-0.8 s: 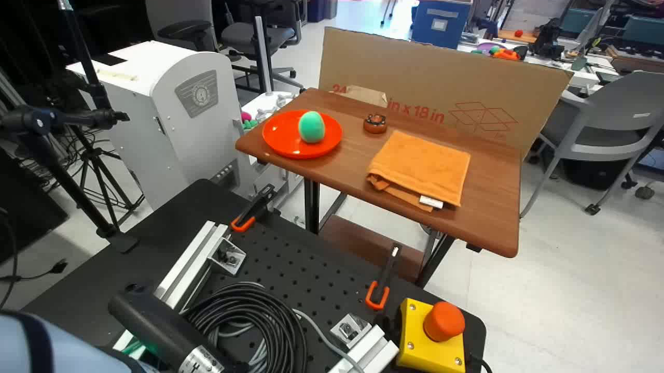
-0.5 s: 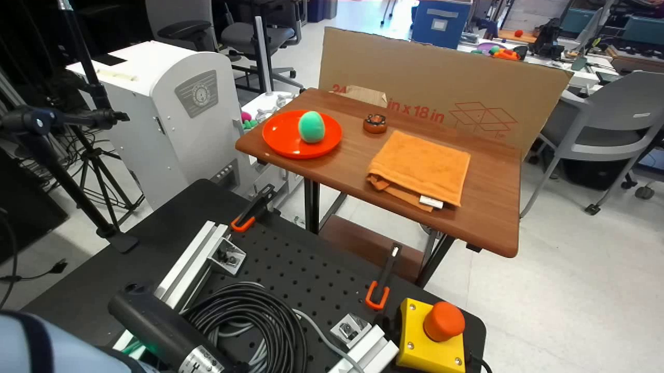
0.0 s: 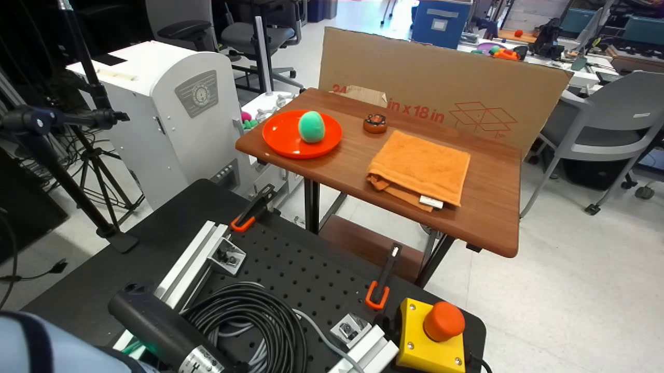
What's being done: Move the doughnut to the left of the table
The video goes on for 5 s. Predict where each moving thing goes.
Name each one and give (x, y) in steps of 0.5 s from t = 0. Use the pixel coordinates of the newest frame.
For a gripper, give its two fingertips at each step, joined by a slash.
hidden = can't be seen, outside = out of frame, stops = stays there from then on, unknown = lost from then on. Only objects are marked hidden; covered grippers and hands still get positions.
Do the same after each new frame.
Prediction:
small brown doughnut: (375, 123) (375, 123) (375, 123) (375, 123) (375, 123) (375, 123) (375, 123) (364, 111) (346, 90) (330, 72) (329, 95)
gripper: outside outside outside (379, 47)/(352, 32) (387, 92)/(365, 80) (389, 116)/(369, 106) (385, 126)/(367, 118) (379, 128)/(367, 123) (366, 97)/(354, 91) (336, 78)/(324, 71) (334, 103)/(322, 96)

